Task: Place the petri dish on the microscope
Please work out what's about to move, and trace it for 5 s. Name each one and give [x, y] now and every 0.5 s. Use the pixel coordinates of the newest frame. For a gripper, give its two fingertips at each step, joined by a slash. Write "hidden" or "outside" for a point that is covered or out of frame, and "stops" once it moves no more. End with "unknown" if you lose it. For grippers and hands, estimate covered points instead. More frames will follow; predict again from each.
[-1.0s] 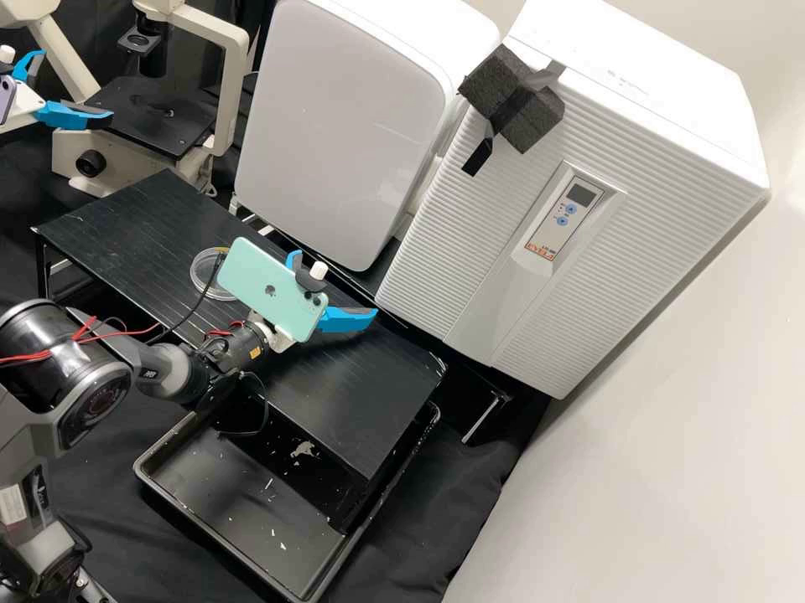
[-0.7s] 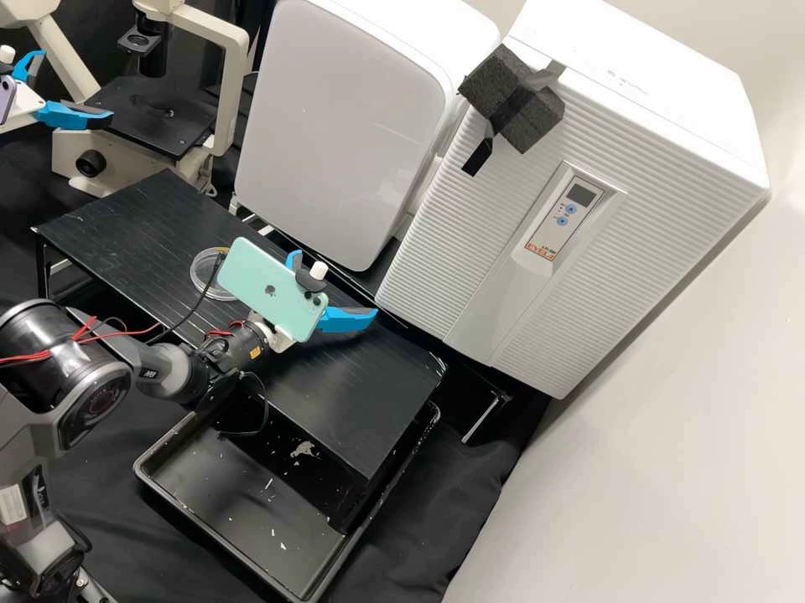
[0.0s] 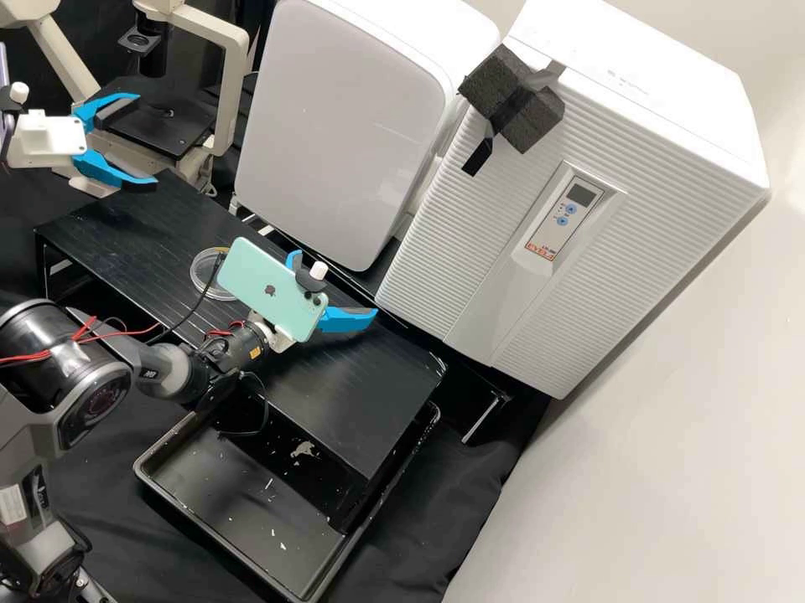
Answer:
clear petri dish: [218, 274] [218, 274] [218, 274] [218, 274] [218, 274] [218, 274] [218, 274] [219, 272] [221, 269] [214, 251] [192, 193]
left gripper: [140, 95]/[157, 181] [189, 159]/[176, 245] [221, 218]/[190, 299] [235, 229]/[212, 303] [239, 230]/[219, 301] [239, 230]/[222, 302] [240, 231]/[225, 301] [241, 236]/[230, 298] [242, 242]/[235, 294] [232, 224]/[226, 275] [200, 164]/[205, 212]

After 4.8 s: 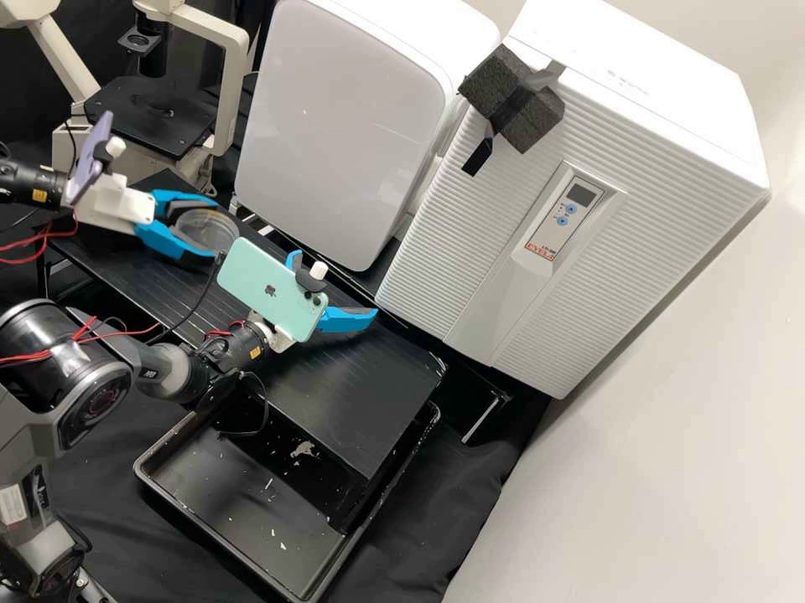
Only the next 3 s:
clear petri dish: [206, 232] [176, 148] [142, 122] [130, 94] [143, 97] stops
left gripper: [219, 205]/[215, 255] [179, 118]/[192, 163] [133, 97]/[165, 132] [117, 70]/[153, 107] [131, 73]/[168, 110] [134, 72]/[172, 111] [118, 71]/[168, 119]

